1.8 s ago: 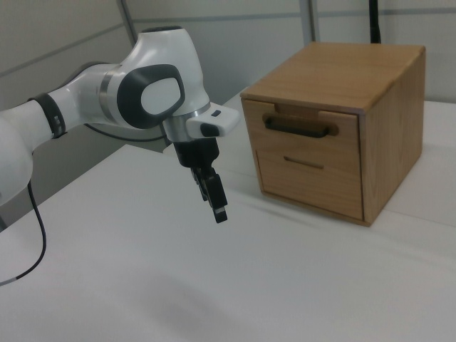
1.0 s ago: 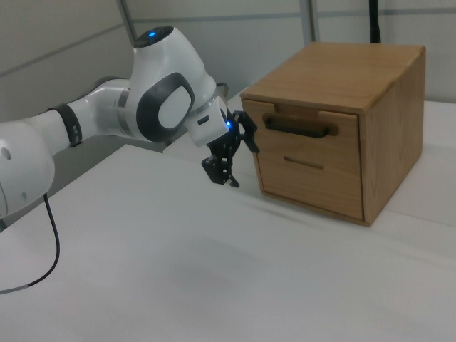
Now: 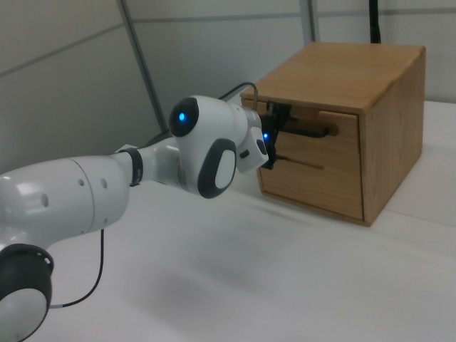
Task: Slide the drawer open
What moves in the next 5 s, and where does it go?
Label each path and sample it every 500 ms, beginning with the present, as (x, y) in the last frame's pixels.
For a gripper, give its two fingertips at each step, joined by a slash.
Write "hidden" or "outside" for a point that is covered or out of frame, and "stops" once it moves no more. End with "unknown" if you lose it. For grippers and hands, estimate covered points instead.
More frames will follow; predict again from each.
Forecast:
wooden drawer with black handle: (321, 124) (319, 125) (318, 126) (316, 128) (307, 135) (298, 143) (288, 152) (278, 161) (272, 167) stops
gripper: (286, 157)/(297, 121) (295, 148)/(301, 128) (298, 136)/(299, 129) (294, 139)/(295, 132) (279, 148)/(280, 141) (263, 157)/(265, 150) (256, 169)/(259, 162) (241, 192)/(245, 185) (227, 200)/(232, 194) (217, 198)/(222, 192) (203, 201)/(212, 191)

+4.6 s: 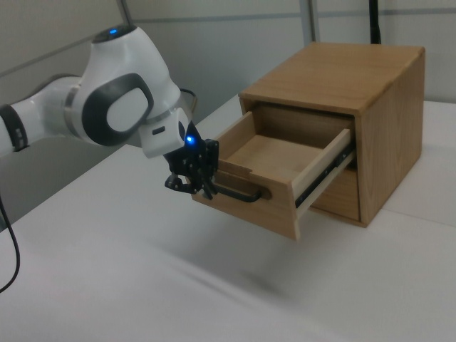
gripper: (214, 199)/(218, 194) (201, 203)/(212, 191) (184, 223)/(196, 196) (194, 220)/(185, 196) (204, 217)/(179, 202) (206, 219)/(180, 206) (208, 218)/(178, 207) (207, 218)/(176, 207) (209, 213)/(178, 202) stops

